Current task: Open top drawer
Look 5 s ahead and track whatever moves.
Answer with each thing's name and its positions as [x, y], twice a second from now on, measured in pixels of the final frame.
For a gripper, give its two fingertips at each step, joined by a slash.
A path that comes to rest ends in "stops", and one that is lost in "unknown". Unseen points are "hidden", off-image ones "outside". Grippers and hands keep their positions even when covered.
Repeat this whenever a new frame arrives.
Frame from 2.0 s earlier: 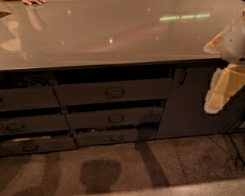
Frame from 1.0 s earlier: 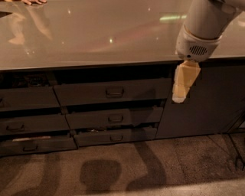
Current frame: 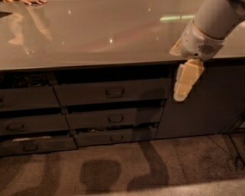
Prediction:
robot gripper: [171, 52]/[178, 100] [161, 52]/[179, 100] [159, 51]/[178, 99] [158, 51]/[178, 100] [155, 51]/[179, 103] [156, 49]/[179, 103] [154, 48]/[178, 106] [156, 50]/[179, 105] [159, 54]/[179, 104] [165, 61]/[181, 103] [166, 64]/[180, 104]

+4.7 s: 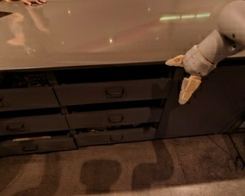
robot gripper: [166, 63]/[181, 103] [165, 64]/[180, 105] [165, 67]/[180, 108] [161, 68]/[176, 109] [151, 65]/[165, 106] [149, 66]/[163, 106] [148, 67]/[161, 106] [153, 67]/[164, 105] [153, 71]/[164, 111] [153, 74]/[163, 114] [154, 74]/[164, 111]

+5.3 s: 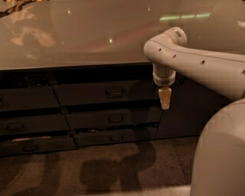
robot gripper: [155, 74]/[165, 108] [156, 74]/[166, 108] [155, 75]/[167, 109] [152, 76]/[166, 109] [152, 76]/[166, 109] [155, 73]/[167, 105] [158, 70]/[169, 101] [155, 67]/[163, 98] [155, 67]/[163, 98] [156, 68]/[164, 99] [159, 71]/[166, 101]

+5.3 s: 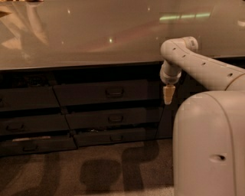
robot gripper: [161, 73]/[168, 103] [162, 73]/[167, 103] [162, 75]/[165, 100] [162, 79]/[163, 93] [162, 83]/[161, 88] [162, 83]/[161, 88] [161, 83]/[161, 87] [161, 83]/[161, 87] [162, 82]/[162, 88] stops

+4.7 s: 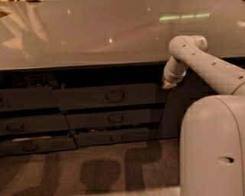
robot gripper: [162, 81]/[163, 88] [163, 82]/[164, 88] [164, 82]/[166, 88] [167, 86]/[169, 91] [172, 94]/[174, 99] [177, 103]/[179, 106] [178, 113]/[179, 116] [178, 113]/[179, 117] [177, 112]/[180, 119] [177, 102]/[184, 128] [166, 100]/[178, 132]

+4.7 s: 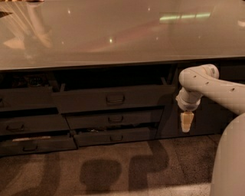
robot gripper: [176, 98]/[186, 131] [161, 101]/[174, 132] [146, 104]/[162, 133] [129, 111]/[151, 138] [124, 116]/[149, 143] [129, 115]/[150, 144] [133, 113]/[152, 146] [136, 109]/[154, 145] [137, 98]/[157, 139] [139, 95]/[158, 136] [144, 87]/[161, 127]

